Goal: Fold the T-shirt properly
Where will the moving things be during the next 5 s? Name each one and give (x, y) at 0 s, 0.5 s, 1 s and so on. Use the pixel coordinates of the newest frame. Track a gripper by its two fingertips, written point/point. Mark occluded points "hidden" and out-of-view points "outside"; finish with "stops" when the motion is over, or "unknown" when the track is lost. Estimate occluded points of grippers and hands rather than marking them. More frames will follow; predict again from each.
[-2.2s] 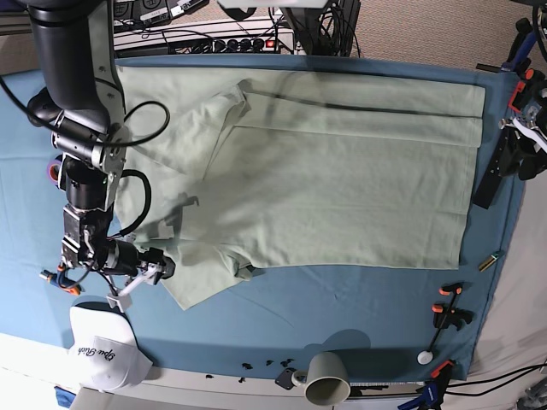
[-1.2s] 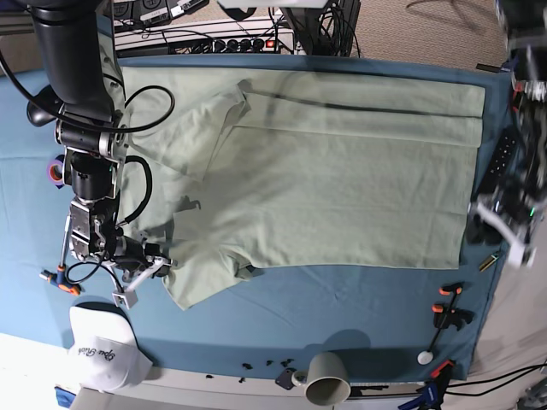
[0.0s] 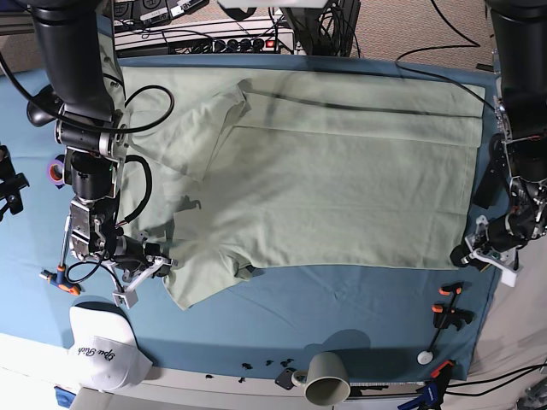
light green T-shirt: (291, 173) (291, 173) (291, 173) (289, 166) (292, 149) (290, 134) (285, 129) stops
robot's left gripper: (469, 256)/(458, 264) (450, 262)/(447, 264) (456, 276)/(455, 276) (467, 253)/(466, 253) (470, 216)/(469, 216) (473, 197)/(472, 197) (472, 179)/(471, 179) (471, 170)/(470, 170) (480, 178)/(470, 177) (500, 146)/(490, 146) (493, 141)/(481, 141)
robot's right gripper: (170, 257)/(169, 257) (170, 257)/(169, 256) (166, 255)/(164, 255) (163, 254)/(162, 254) (167, 195)/(166, 195) (126, 147)/(124, 147) (151, 120)/(150, 120) (146, 109)/(144, 109) (151, 117)/(134, 118) (142, 119)/(125, 118) (142, 121)/(124, 121)

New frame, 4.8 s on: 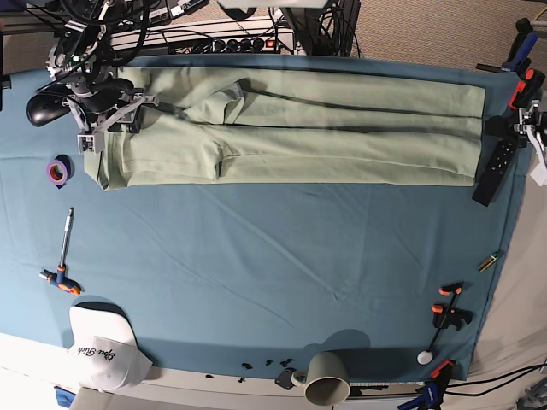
light green T-shirt: (284, 128) (284, 128) (283, 128) (267, 127) (240, 126) (226, 126) (219, 126) stops
robot's left gripper: (498, 137)/(487, 137) (478, 149)/(468, 149) (465, 145)/(463, 145) (400, 141)/(399, 139) (313, 124)/(311, 121) (250, 126)/(248, 122) (233, 141)/(231, 138) (231, 140)/(226, 129) (239, 151)/(238, 150) (256, 137)/(255, 136) (236, 115)/(235, 114)

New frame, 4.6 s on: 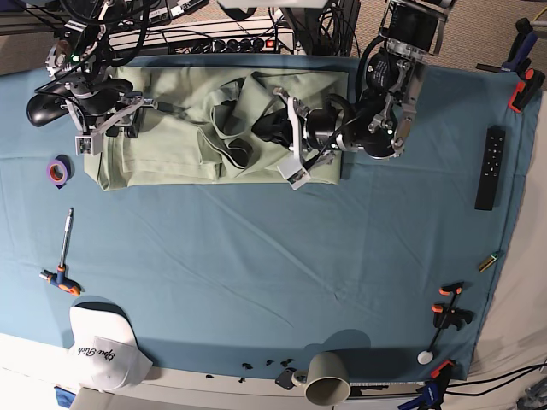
light green T-shirt: (217, 126) (217, 125) (216, 125) (216, 125) (216, 125) (216, 125) (216, 125) (216, 125) (217, 125) (222, 125) (235, 125)
robot's left gripper: (258, 137)/(257, 136) (225, 105)/(224, 105) (218, 119)/(217, 118) (242, 115)/(241, 114) (243, 113)/(243, 113) (244, 113)/(243, 113) (244, 114)/(243, 113) (244, 114)/(243, 113) (244, 114)/(243, 113) (246, 119)/(246, 118) (355, 174)/(355, 173)
robot's right gripper: (140, 126)/(123, 126) (140, 127)/(123, 127) (131, 125)/(112, 125) (86, 145)/(63, 141) (84, 143)/(68, 136) (101, 144)/(88, 138) (102, 135)/(88, 129) (123, 138)/(109, 134) (127, 135)/(114, 132) (123, 127)/(122, 127) (130, 145)/(128, 145)

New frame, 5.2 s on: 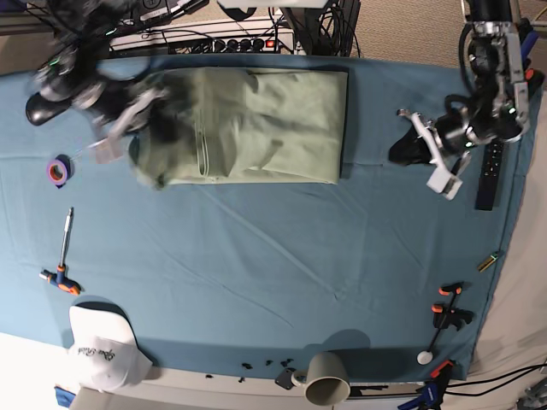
light green T-shirt: (242, 126) (264, 126) (270, 127) (272, 128) stops
robot's left gripper: (394, 164)/(394, 164) (404, 143)/(403, 143) (404, 144)/(403, 143) (404, 144)/(403, 143) (404, 144)/(403, 143) (407, 141)/(400, 137) (388, 131)/(383, 126) (382, 132)/(370, 118) (335, 113)/(322, 99) (330, 109)/(316, 95) (302, 96)/(289, 81)
robot's right gripper: (181, 130)/(179, 131) (294, 127)/(291, 128) (313, 144)/(310, 145) (322, 149)/(319, 151) (345, 134)/(328, 146) (333, 136)/(315, 152) (287, 138)/(267, 152) (147, 167)/(125, 170) (152, 151)/(133, 152) (152, 161)/(132, 163) (172, 172)/(156, 172)

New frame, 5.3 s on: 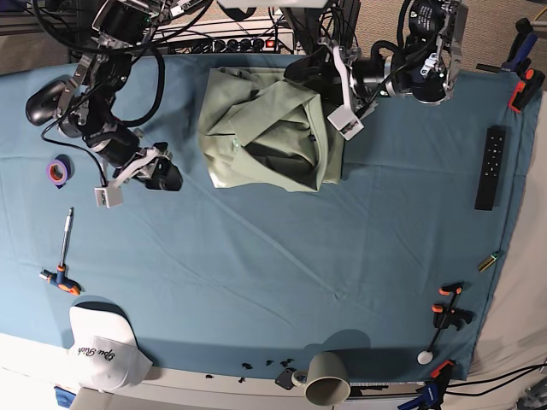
light green T-shirt: (273, 128) (274, 128) (275, 128) (276, 128) (277, 128) (277, 128) (277, 128) (278, 128) (286, 135) (295, 142) (298, 146)
robot's left gripper: (303, 96)/(290, 81) (324, 100)/(307, 85) (339, 94)/(322, 79) (352, 98)/(334, 82) (356, 95)/(338, 80) (349, 92)/(331, 77) (349, 92)/(331, 77) (346, 97)/(345, 96) (354, 148)/(353, 147) (358, 206)/(356, 205) (339, 224)/(337, 223)
robot's right gripper: (185, 178)/(170, 179) (223, 184)/(208, 189) (221, 192)/(206, 197) (221, 192)/(206, 197) (220, 191)/(204, 196) (230, 181)/(215, 186) (238, 176)/(224, 178) (234, 168)/(232, 169) (228, 125)/(225, 126) (253, 94)/(250, 95) (263, 93)/(260, 94)

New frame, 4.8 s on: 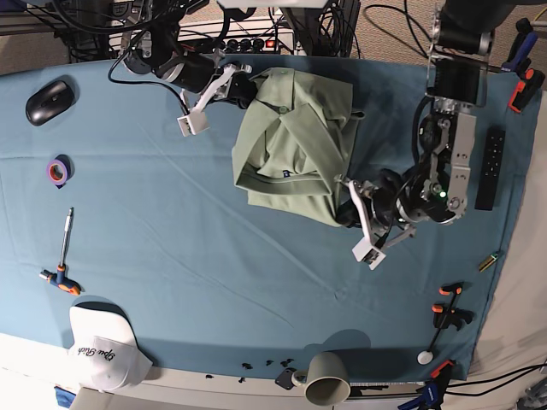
robot's left gripper: (342, 226)/(341, 225) (359, 228)/(352, 224) (395, 229)/(380, 219) (391, 228)/(370, 212) (368, 190)/(352, 172) (357, 195)/(341, 177) (344, 198)/(328, 180) (346, 194)/(330, 177) (338, 187)/(330, 176) (333, 191)/(331, 188) (332, 212)/(329, 209)
robot's right gripper: (263, 93)/(261, 94) (266, 93)/(255, 97) (220, 133)/(203, 140) (195, 159)/(172, 164) (259, 196)/(247, 205) (251, 187)/(237, 196) (244, 174)/(233, 181) (246, 175)/(236, 182) (260, 152)/(254, 156) (258, 158)/(257, 159) (249, 190)/(248, 191)

